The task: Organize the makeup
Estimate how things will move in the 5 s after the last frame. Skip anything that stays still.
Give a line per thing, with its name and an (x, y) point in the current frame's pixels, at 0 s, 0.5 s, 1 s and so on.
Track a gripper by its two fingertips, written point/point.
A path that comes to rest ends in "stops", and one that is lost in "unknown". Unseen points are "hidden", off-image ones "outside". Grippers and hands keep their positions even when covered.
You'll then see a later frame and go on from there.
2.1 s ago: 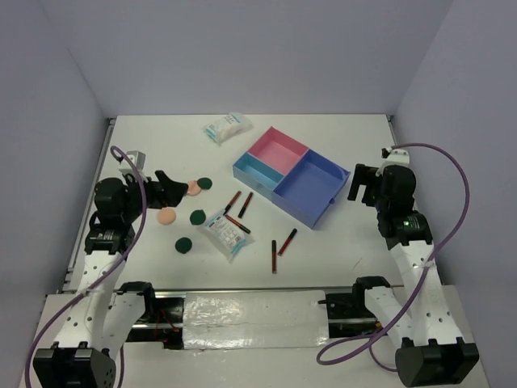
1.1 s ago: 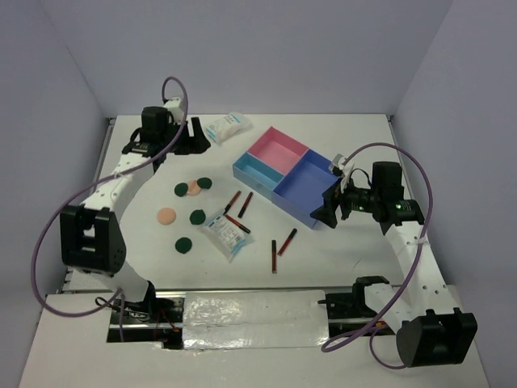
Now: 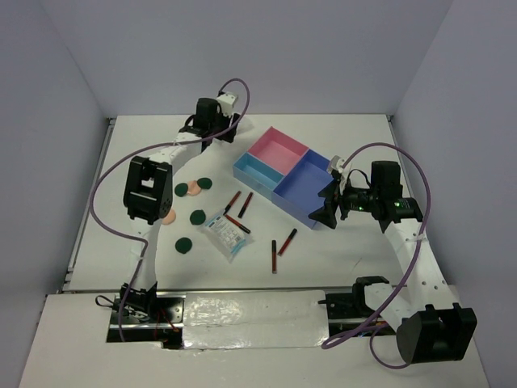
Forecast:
white cotton pad packet: (228, 128) (227, 127) (227, 127) (226, 129) (225, 138) (225, 138) (225, 138) (225, 138) (224, 138) (224, 136) (244, 136)
robot's left gripper: (219, 126)/(234, 132) (213, 133)/(227, 137) (218, 131)/(219, 132) (219, 132)/(219, 132) (216, 117)/(216, 117) (218, 118)/(236, 124) (217, 132)/(232, 139) (219, 133)/(228, 138) (221, 138)/(221, 138) (219, 134)/(219, 134) (248, 133)/(248, 133)

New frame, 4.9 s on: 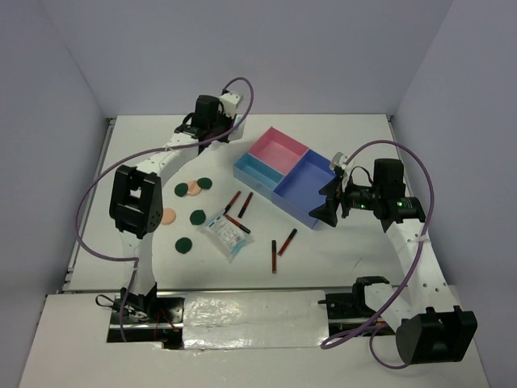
white cotton pad packet: (226, 133) (280, 144) (279, 152) stops
white cotton pad packet: (225, 235) (225, 235) (225, 235) (225, 235) (225, 235) (225, 235) (225, 236) (226, 239) (234, 220) (257, 155) (269, 152)
robot's left gripper: (231, 131)/(231, 131) (281, 140)/(281, 140) (275, 138)/(283, 148) (260, 125)/(260, 125) (170, 166)/(189, 164) (149, 194)/(171, 188) (146, 198)/(169, 191) (150, 203)/(171, 195) (151, 200)/(172, 193) (158, 203)/(177, 196) (158, 203)/(177, 195)
robot's right gripper: (309, 212)/(318, 192) (310, 212)/(320, 191) (311, 211)/(321, 191) (300, 217)/(304, 201) (235, 221)/(245, 204) (217, 238)/(230, 223) (219, 234)/(232, 218) (221, 237)/(226, 230) (223, 240)/(224, 236) (266, 141)/(270, 137) (273, 141)/(278, 135)

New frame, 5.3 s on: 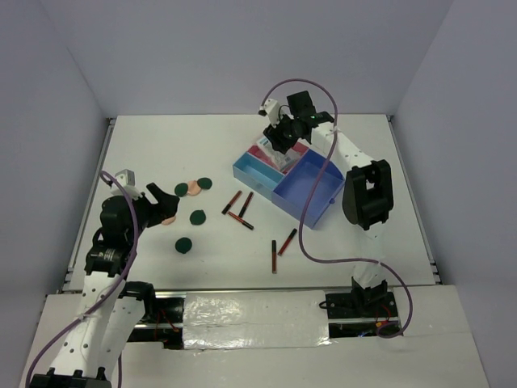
red lip gloss tube with black cap: (288, 242) (288, 242) (288, 242) (288, 242) (288, 242) (288, 242) (288, 242) (286, 242) (284, 242) (284, 241) (291, 212)
orange-red lip gloss tube with black cap: (274, 256) (274, 256) (274, 256) (274, 256) (274, 256) (274, 256) (274, 256) (272, 256) (268, 257) (265, 257) (263, 257)
robot's left gripper: (157, 204)/(177, 197) (157, 205)/(177, 198) (170, 201)/(174, 200) (166, 200)/(185, 194) (165, 200)/(184, 195) (165, 203)/(184, 198) (166, 205)/(184, 200) (166, 205)/(184, 200) (171, 206)/(185, 202) (183, 209)/(190, 206) (212, 218)/(217, 217)
robot's right gripper: (274, 149)/(282, 138) (281, 155)/(288, 142) (290, 196)/(289, 167) (308, 252)/(296, 224) (305, 252)/(295, 232) (300, 248)/(292, 233) (298, 251)/(290, 238) (295, 250)/(286, 238) (287, 243)/(283, 237) (287, 243)/(285, 240) (283, 231)/(283, 227)

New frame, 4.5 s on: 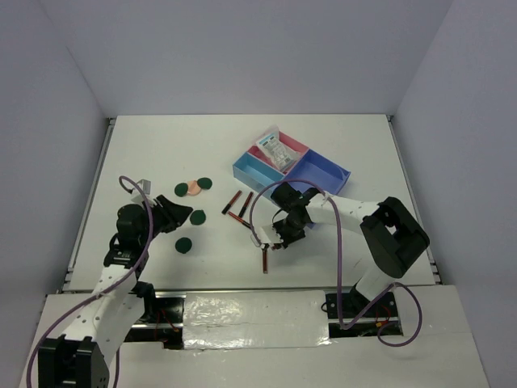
red lip gloss tube with black cap: (284, 241) (291, 210) (299, 192) (299, 197) (296, 205) (296, 205) (296, 205) (296, 205) hidden (296, 205) (296, 205)
orange-red lip gloss tube with black cap: (265, 257) (263, 257) (263, 256) (263, 256) (263, 256) (263, 256) (263, 256) (265, 255) (283, 239) (304, 208) (312, 187)
robot's left gripper: (186, 210)/(191, 207) (216, 218)/(222, 217) (238, 218)/(248, 218) (252, 225)/(264, 227) (258, 238)/(271, 241) (256, 249)/(268, 251) (262, 249)/(266, 249) (265, 247)/(268, 248) (287, 232)/(290, 234) (304, 191)/(307, 192) (315, 180)/(317, 180)
robot's right gripper: (287, 243)/(285, 241) (284, 225)/(283, 221) (300, 185)/(302, 183) (299, 195)/(307, 190) (300, 184)/(317, 174) (303, 183)/(318, 175) (304, 180)/(319, 172) (307, 180)/(322, 172) (320, 174)/(328, 171) (328, 171)/(330, 170) (327, 171)/(330, 170)

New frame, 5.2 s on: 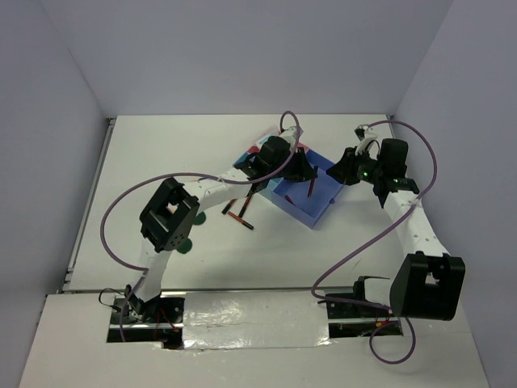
orange-red lip gloss tube with black cap: (313, 182) (316, 201) (323, 208) (323, 208) (323, 208) (323, 208) (323, 208) hidden (323, 208) stops
orange-red lip gloss tube with black cap: (241, 221) (241, 221) (241, 221) (241, 221) (241, 221) (241, 220) (241, 222) (243, 228) (280, 192) (307, 185) (309, 194)
robot's left gripper: (314, 175)/(316, 175) (306, 178)/(314, 178) (277, 175)/(278, 175) (199, 199)/(219, 196) (174, 216)/(196, 209) (174, 218)/(196, 210) (176, 217)/(197, 210) (179, 216)/(200, 209) (183, 216)/(204, 209) (187, 217)/(207, 211) (200, 215)/(213, 212)
robot's right gripper: (327, 171)/(330, 170) (325, 171)/(329, 170) (300, 186)/(306, 179) (252, 212)/(257, 202) (240, 226)/(248, 216) (244, 225)/(250, 219) (245, 225)/(247, 222) (244, 236)/(244, 233) (290, 185)/(292, 183) (315, 187)/(318, 185) (310, 191)/(319, 186)

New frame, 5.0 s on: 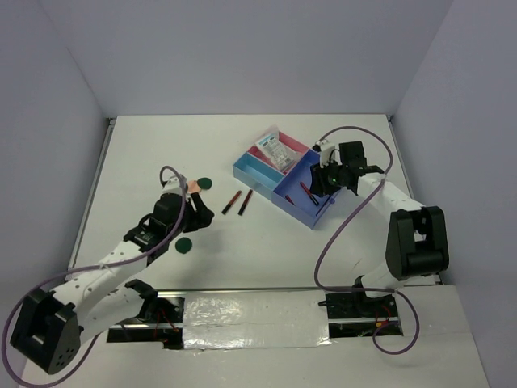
orange-red lip gloss tube with black cap: (232, 202) (232, 202) (232, 202) (231, 201) (232, 201) (234, 200) (259, 193) (291, 184) (304, 195) (315, 204) (317, 205)
robot's left gripper: (198, 216)/(212, 213) (223, 194)/(234, 195) (227, 193)/(237, 195) (229, 198)/(237, 200) (232, 198)/(235, 199) (227, 200)/(230, 201) (266, 186)/(269, 187) (295, 177)/(297, 177) (299, 180)/(305, 181) (291, 178)/(293, 178) (231, 187)/(237, 188)
robot's right gripper: (311, 191)/(318, 187) (308, 187)/(318, 178) (311, 186)/(321, 177) (311, 186)/(321, 177) (311, 186)/(322, 177) (312, 185)/(323, 177) (314, 182)/(325, 174) (316, 182)/(327, 174) (316, 181)/(327, 174) (314, 184)/(324, 175) (277, 208)/(282, 193)

